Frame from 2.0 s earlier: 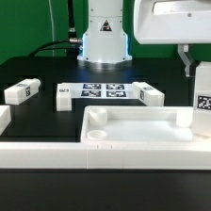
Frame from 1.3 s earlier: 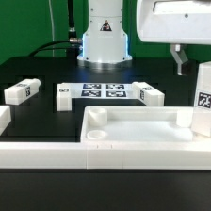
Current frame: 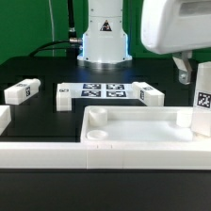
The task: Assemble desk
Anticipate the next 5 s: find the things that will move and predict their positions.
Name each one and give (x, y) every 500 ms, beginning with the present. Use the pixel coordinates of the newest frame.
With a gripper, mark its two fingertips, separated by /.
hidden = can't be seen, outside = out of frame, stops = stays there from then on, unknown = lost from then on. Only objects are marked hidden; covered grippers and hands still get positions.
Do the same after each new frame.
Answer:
gripper: (191, 80)/outside (198, 86)/outside (203, 84)/outside (202, 83)/outside (200, 83)/outside (198, 82)/outside (199, 82)/outside (189, 80)/outside (188, 83)/outside (193, 83)/outside (202, 83)/outside

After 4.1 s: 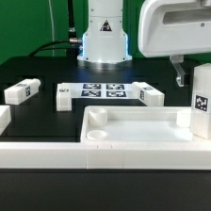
gripper: (189, 84)/outside (193, 84)/outside (204, 82)/outside (201, 83)/outside (197, 82)/outside (197, 80)/outside (189, 79)/outside (184, 83)/outside (188, 83)/outside (192, 83)/outside (200, 82)/outside

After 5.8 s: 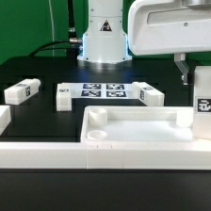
gripper: (195, 83)/outside (193, 82)/outside (187, 81)/outside (186, 79)/outside (186, 82)/outside (190, 84)/outside (200, 83)/outside (196, 82)/outside (193, 82)/outside (200, 80)/outside (198, 79)/outside

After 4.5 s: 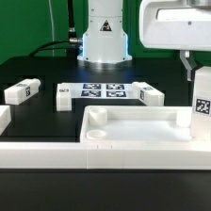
white desk leg: (203, 105) (204, 105) (205, 105) (205, 105) (205, 105) (205, 105) (206, 105) (202, 105) (196, 104) (197, 102) (199, 101)
white desk top: (147, 127) (147, 127) (147, 127) (147, 127) (147, 127) (147, 127) (147, 127) (145, 125) (142, 124) (140, 125) (139, 125)
gripper: (200, 80)/outside (198, 79)/outside (187, 79)/outside (186, 82)/outside (192, 85)/outside (204, 84)/outside (202, 83)/outside (199, 82)/outside (186, 80)/(208, 83) (174, 79)/outside (175, 59)/outside

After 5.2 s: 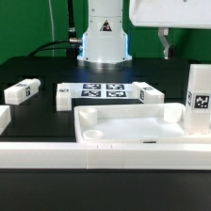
gripper: (175, 59)/outside (180, 61)/outside (167, 66)/(208, 65) (164, 71)/(203, 70) (157, 79)/(191, 76) (149, 82)/(179, 79) (145, 84)/(175, 81) (144, 83)/(172, 81) (142, 85)/(169, 82) (141, 87)/(168, 84) (138, 84)/(165, 81)

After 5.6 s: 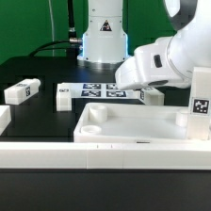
white desk leg: (200, 105) (189, 104) (177, 104) (168, 104) stops
white desk top: (143, 125) (132, 125) (121, 125) (112, 125) stops
white desk leg: (148, 94) (148, 94) (148, 94) (148, 94) (147, 93) (136, 68) (135, 60) (135, 44) (135, 49) (129, 49) (122, 49)
gripper: (139, 88)/(166, 84) (139, 90)/(166, 86) (139, 94)/(165, 90) (141, 96)/(163, 93) (146, 95)/(158, 94) (135, 65)/(148, 63) (134, 65)/(148, 62) (132, 42)/(147, 40) (128, 33)/(145, 31) (120, 33)/(137, 31) (110, 29)/(128, 26)

